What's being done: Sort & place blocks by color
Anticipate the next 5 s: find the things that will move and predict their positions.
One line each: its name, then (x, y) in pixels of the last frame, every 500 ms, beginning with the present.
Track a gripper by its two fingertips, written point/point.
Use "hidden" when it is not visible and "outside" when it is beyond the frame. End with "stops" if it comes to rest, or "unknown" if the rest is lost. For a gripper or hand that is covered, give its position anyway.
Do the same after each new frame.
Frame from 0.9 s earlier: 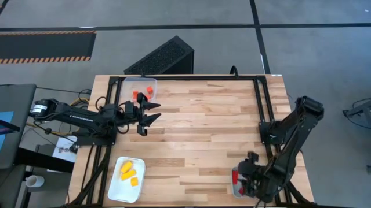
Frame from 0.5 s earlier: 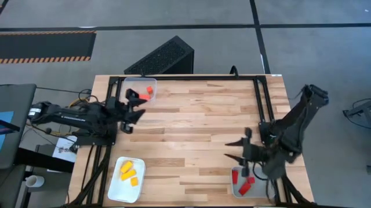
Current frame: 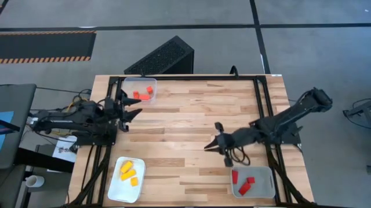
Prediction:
robot's left gripper: (141, 101)/(142, 108) (136, 109)/(136, 112) (138, 113)/(138, 113) (141, 117)/(141, 117) (144, 122)/(144, 122) (144, 128)/(144, 128) (145, 122)/(145, 122) stops
robot's right gripper: (205, 151)/(204, 149) (216, 125)/(216, 125) (228, 118)/(228, 118) (231, 118)/(231, 118) (230, 118)/(230, 118) stops

